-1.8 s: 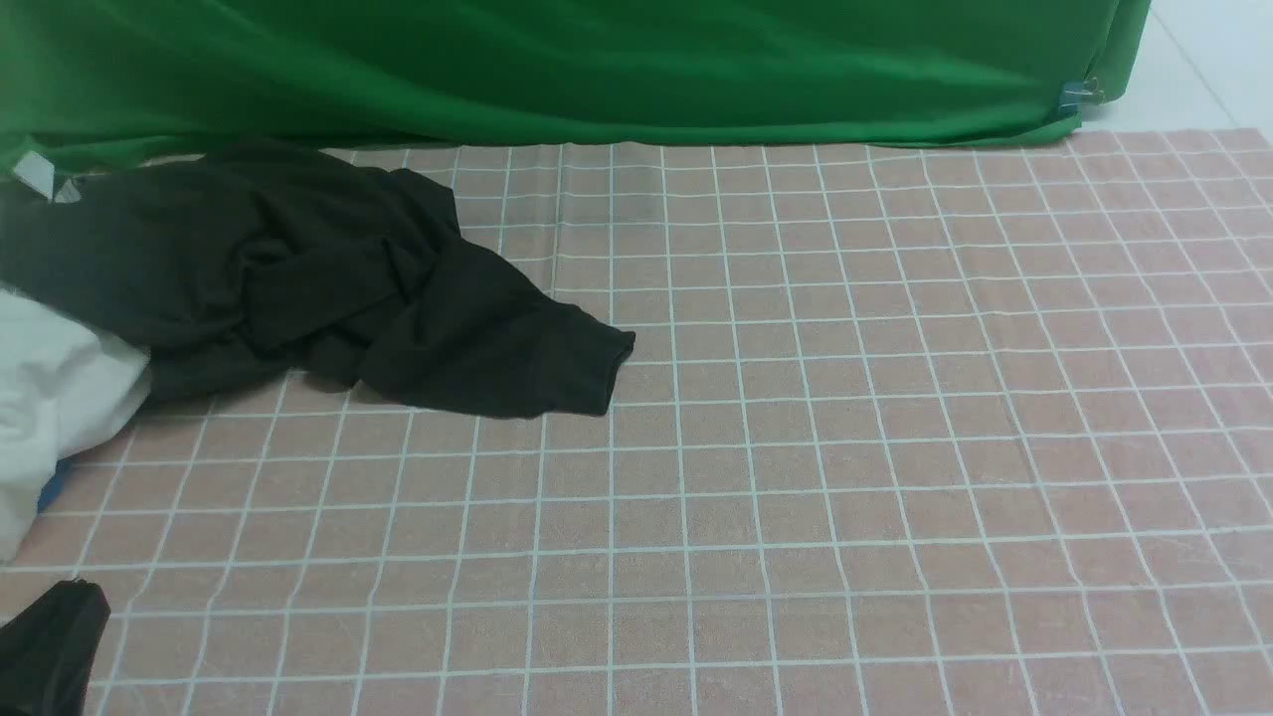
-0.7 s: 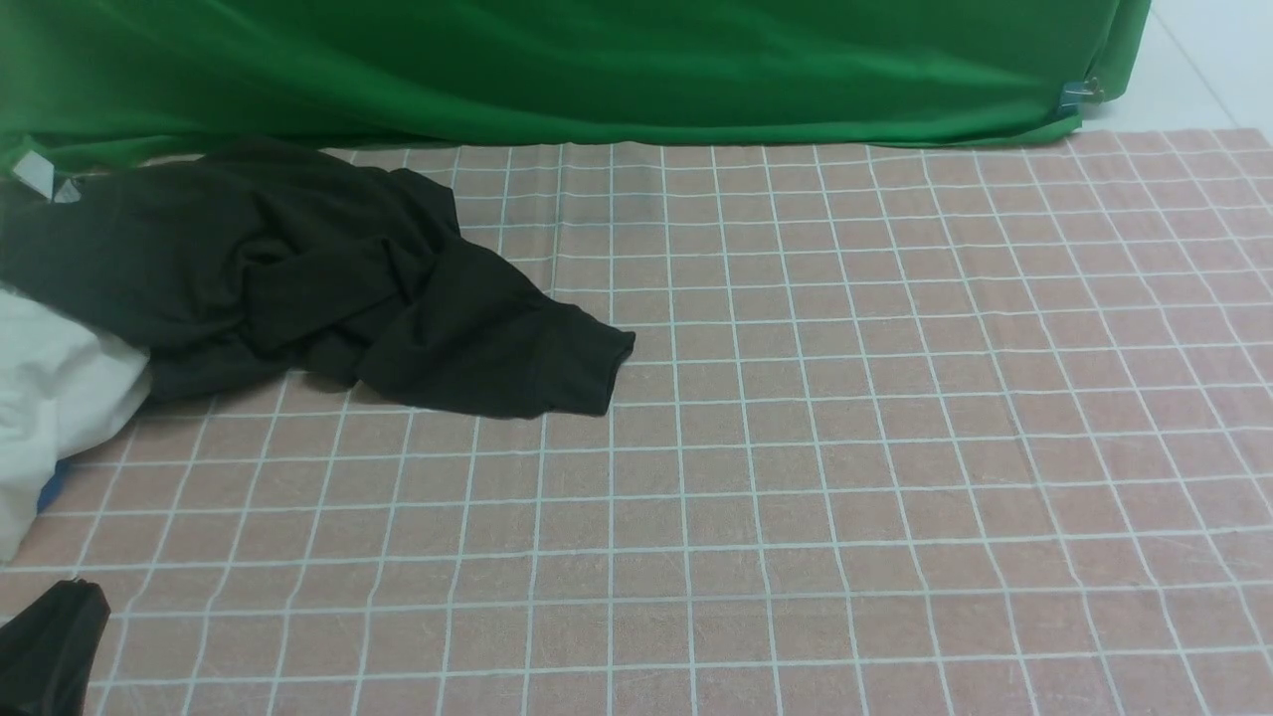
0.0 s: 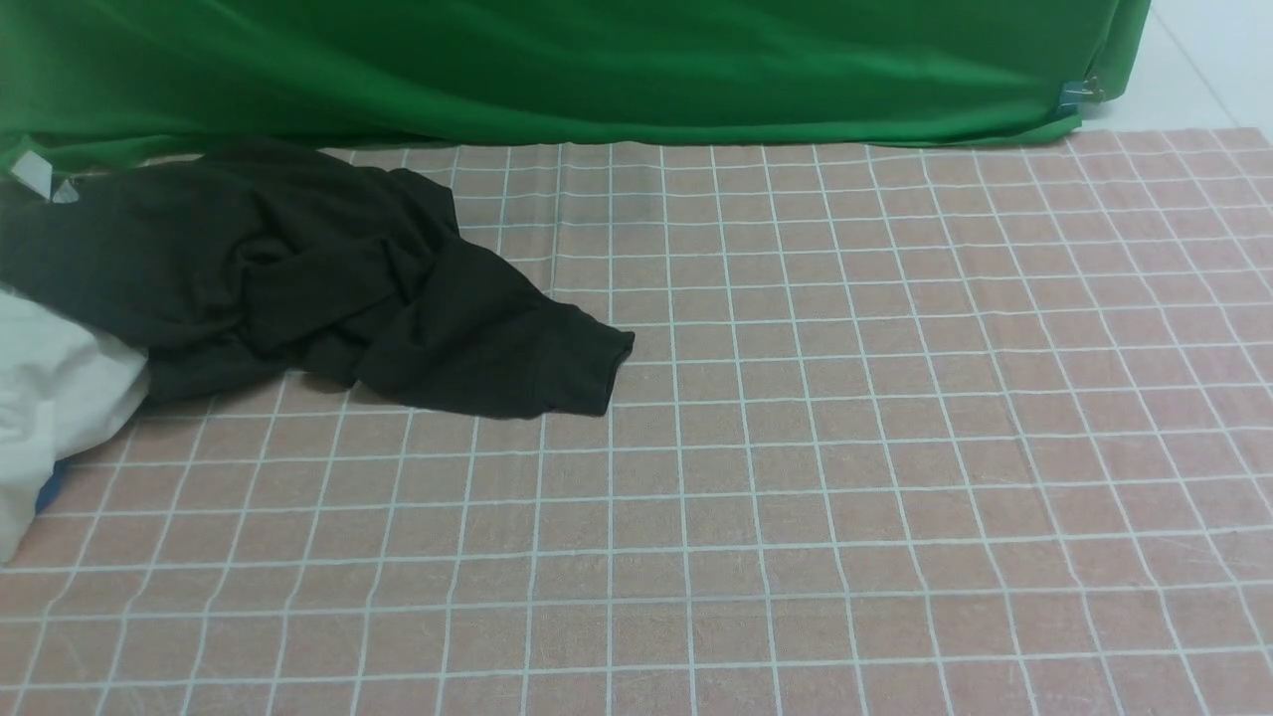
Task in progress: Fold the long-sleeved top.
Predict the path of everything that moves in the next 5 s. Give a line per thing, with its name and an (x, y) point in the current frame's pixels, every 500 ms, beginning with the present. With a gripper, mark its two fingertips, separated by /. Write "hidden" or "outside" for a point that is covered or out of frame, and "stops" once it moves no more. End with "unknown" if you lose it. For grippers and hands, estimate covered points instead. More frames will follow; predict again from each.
black long-sleeved top: (298, 278) (298, 278) (298, 278) (298, 278) (298, 278) (298, 278) (298, 278) (294, 274) (288, 328) (281, 370) (271, 370)
robot's left gripper: outside (128, 490)/(133, 490) (243, 442)/(247, 443) (335, 460)/(337, 462) (587, 396)/(590, 398) (582, 317)/(635, 361) (573, 359)/(598, 383) (598, 282)/(602, 286) (581, 372)/(587, 382) outside outside
robot's right gripper: outside outside outside outside (1179, 502)/(1215, 483) (1210, 554)/(1247, 530) (1213, 555)/(1250, 532) (1215, 554)/(1252, 531) (1152, 437)/(1191, 416) (740, 356)/(768, 328) (389, 306)/(446, 239)

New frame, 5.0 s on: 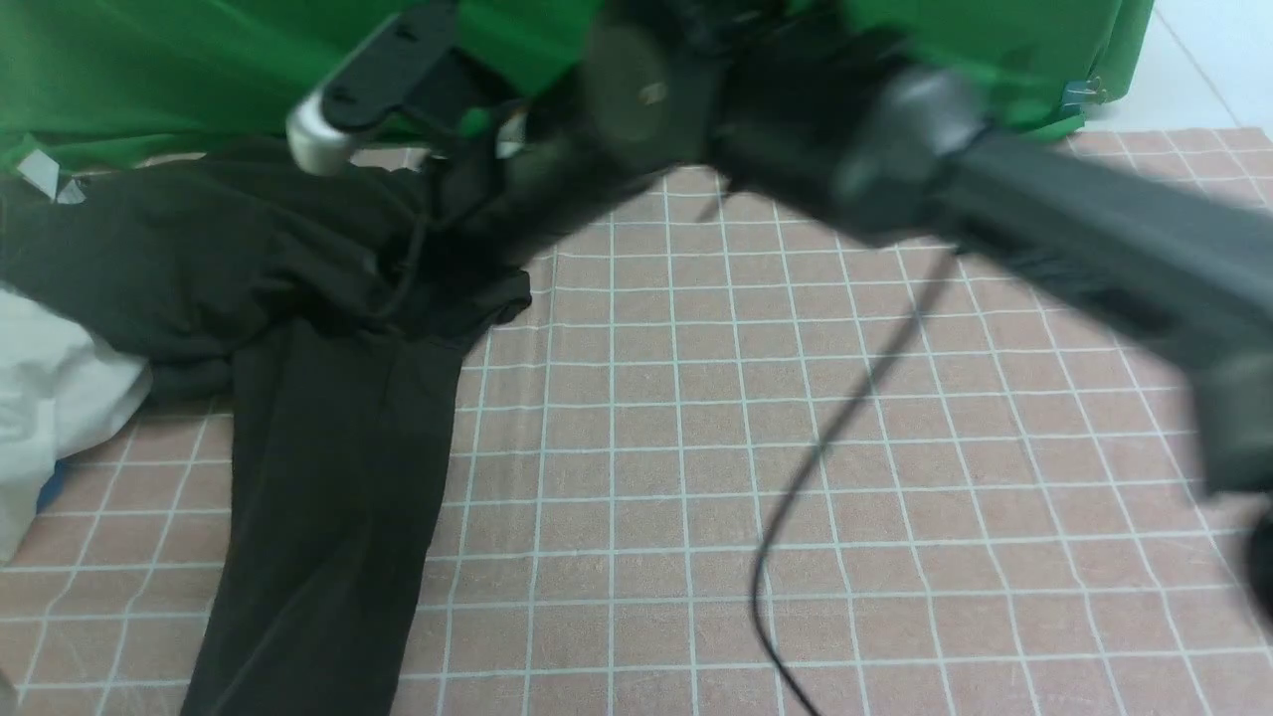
black long-sleeved top: (271, 370) (270, 370) (269, 370) (268, 370) (258, 370) (274, 366) (410, 384) (580, 410) (635, 414) (690, 418) (712, 420)
robot's left gripper: outside outside outside outside outside outside (155, 713)/outside outside (640, 706)/outside (885, 556)/(921, 628) (545, 394)/(599, 460)
robot's right gripper: (389, 306)/(446, 239) (346, 343)/(395, 283) (428, 317)/(431, 315) (432, 318)/(464, 303) (360, 438)/(424, 415) (358, 424)/(363, 421) outside (1061, 254)/(1068, 250) (1164, 196)/(1170, 194) (1191, 86)/(1258, 76) (1061, 229)/(1107, 221)

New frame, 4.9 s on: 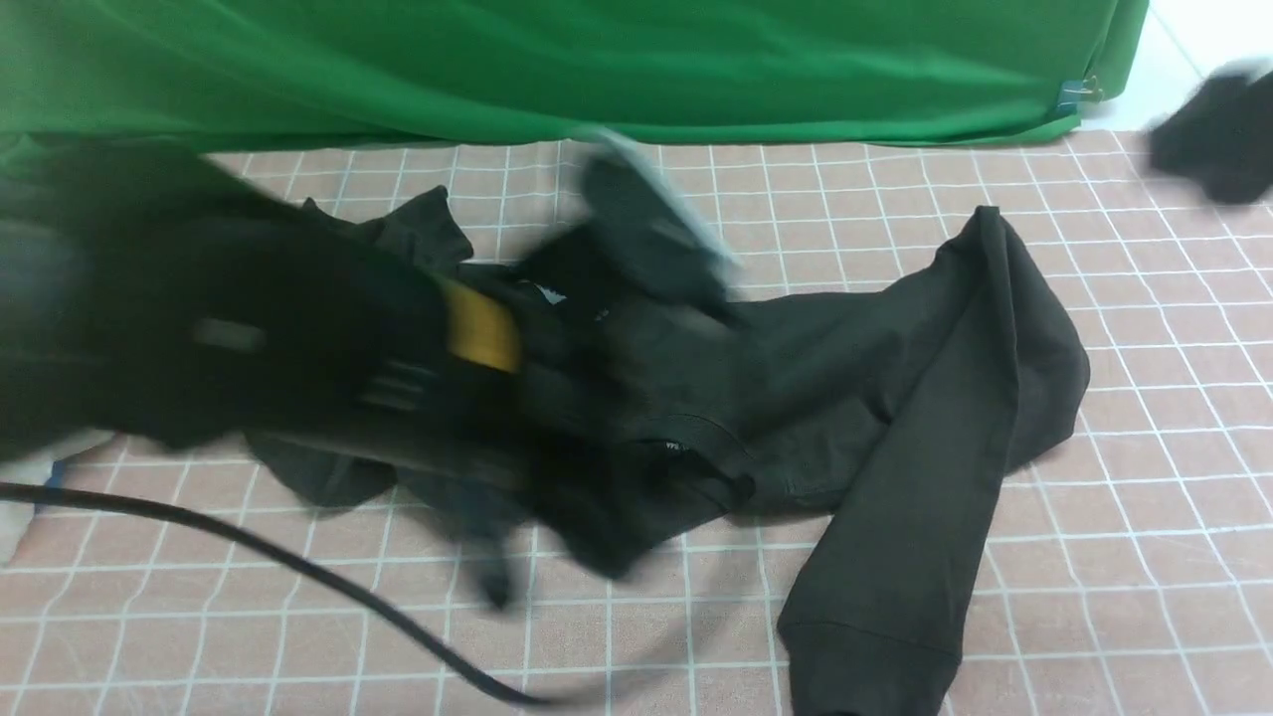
black long-sleeved top: (712, 420) (712, 420) (713, 420) (721, 421) (729, 421) (751, 446) (773, 477) (776, 489) (776, 489) (778, 491) (784, 499)
robot's left gripper: (667, 429)/(731, 527) (179, 365)/(182, 367) (133, 448)/(137, 450) (140, 454)/(144, 457) (98, 455)/(101, 459) (99, 423)/(103, 427) (362, 430)/(364, 433) (380, 337)/(421, 350) (415, 333)/(469, 344) (446, 265)/(450, 266) (652, 711)/outside
robot's right gripper: (1163, 142)/(1231, 137) (510, 508)/(545, 467) (437, 520)/(483, 461) (481, 495)/(493, 475) (564, 377)/(569, 368) (1029, 422)/(1038, 412) outside outside outside outside outside

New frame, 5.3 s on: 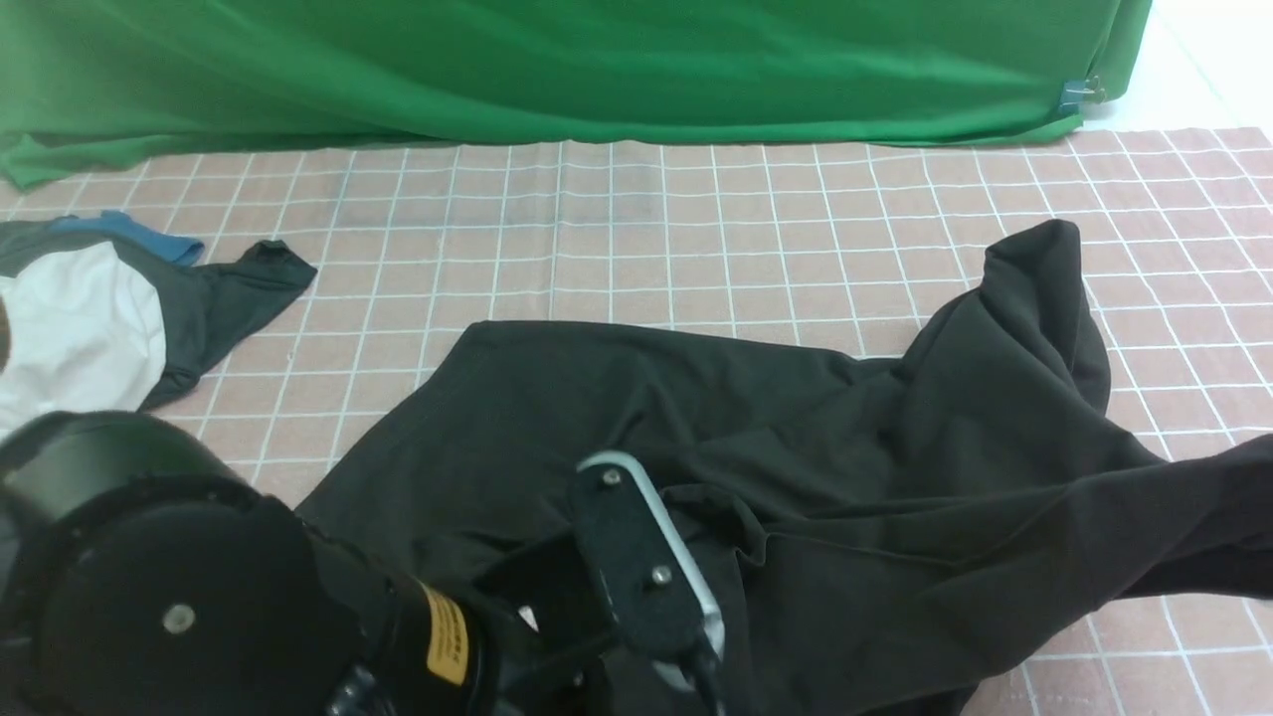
black long-sleeved top: (784, 507) (810, 502) (812, 501) (812, 501) (802, 466) (724, 292) (771, 389) (768, 469) (766, 523) (766, 524) (770, 511)
robot's left gripper: outside (341, 556)/(393, 609) (249, 522)/(293, 544) (294, 519)/(351, 536) (292, 471)/(297, 472) outside outside (110, 459)/(118, 460) (121, 455)/(129, 456) (136, 452)/(144, 453) (140, 451)/(148, 452)
robot's right gripper: outside outside (1266, 412)/outside (1249, 416)/(1260, 410) (1228, 353)/(1238, 345) outside outside (1200, 353)/(1208, 346) (1165, 371)/(1246, 338) (1060, 438)/(1150, 443) (1069, 505)/(1103, 504)

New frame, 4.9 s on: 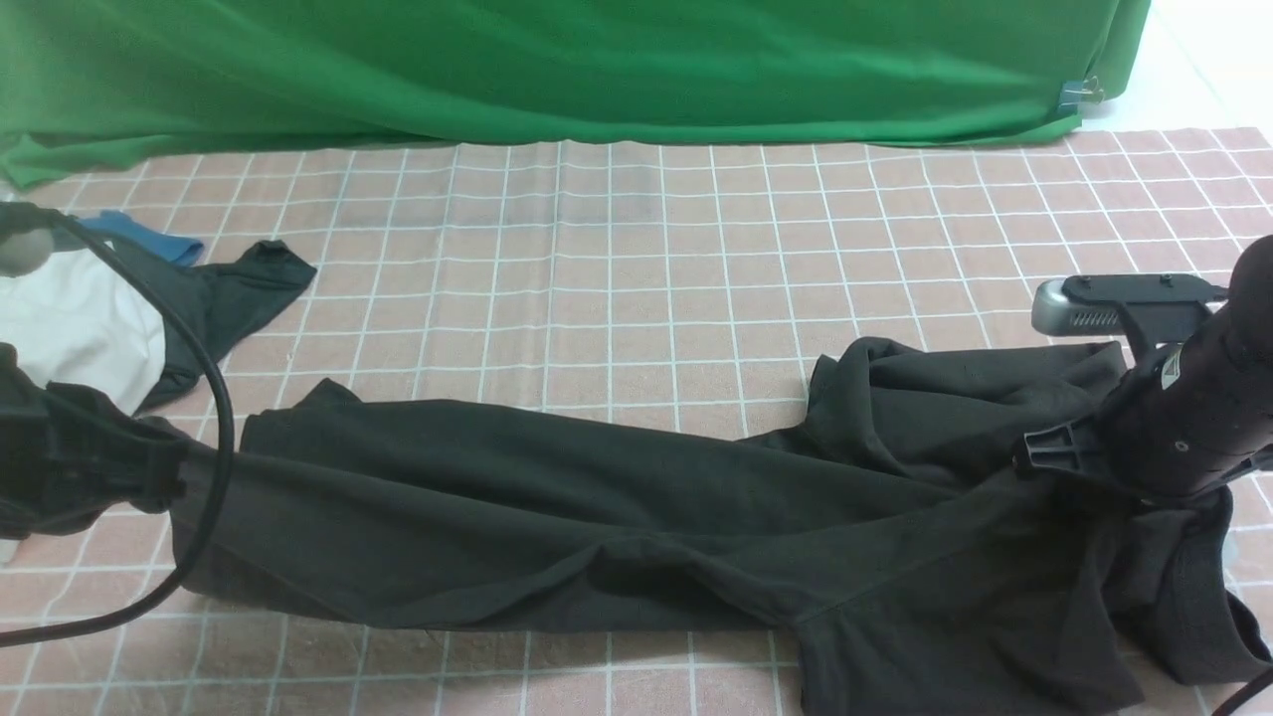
black long-sleeved top: (766, 525) (796, 418) (706, 169) (766, 428) (975, 89) (875, 129) (688, 467) (672, 452) (680, 428) (688, 405) (696, 382)
robot's left gripper: (140, 451)/(148, 452) (107, 285)/(115, 286) outside outside outside outside (104, 506)/(111, 507) (85, 486)/(92, 488) (182, 520)/(188, 522) (188, 513)/(194, 514) (193, 510)/(199, 512)
robot's right gripper: (1064, 504)/(1107, 503) (1263, 202)/(1271, 201) outside outside outside outside (1222, 508)/(1228, 507) (1092, 336)/(1101, 334) (1003, 95)/(1069, 81) (1040, 552)/(1122, 532) (1033, 536)/(1090, 532)

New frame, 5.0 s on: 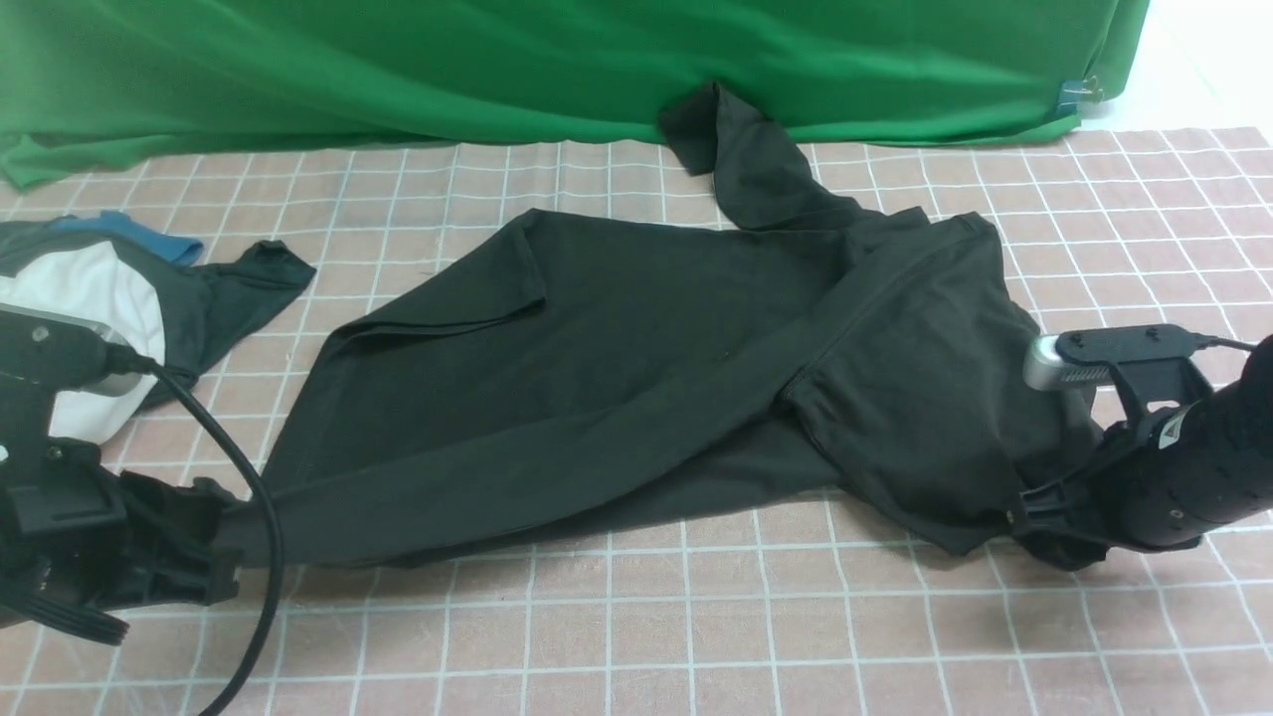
black long-sleeved top: (696, 382) (721, 416) (712, 483) (688, 487) (672, 501) stops
robot's left gripper: (193, 510)/(199, 512) (193, 510)/(199, 512) (163, 452)/(170, 454) (119, 501)/(126, 504) (23, 607)/(30, 609) (57, 616)/(65, 618) (78, 582)/(85, 583) (83, 577)/(90, 578) (90, 576)/(97, 578) (92, 575)/(100, 576) (100, 569)/(108, 570)
robot's right gripper: (1033, 536)/(1090, 532) (1092, 592)/(1102, 588) outside outside (932, 625)/(938, 614) (944, 495)/(976, 477) outside/(864, 706) outside outside outside outside

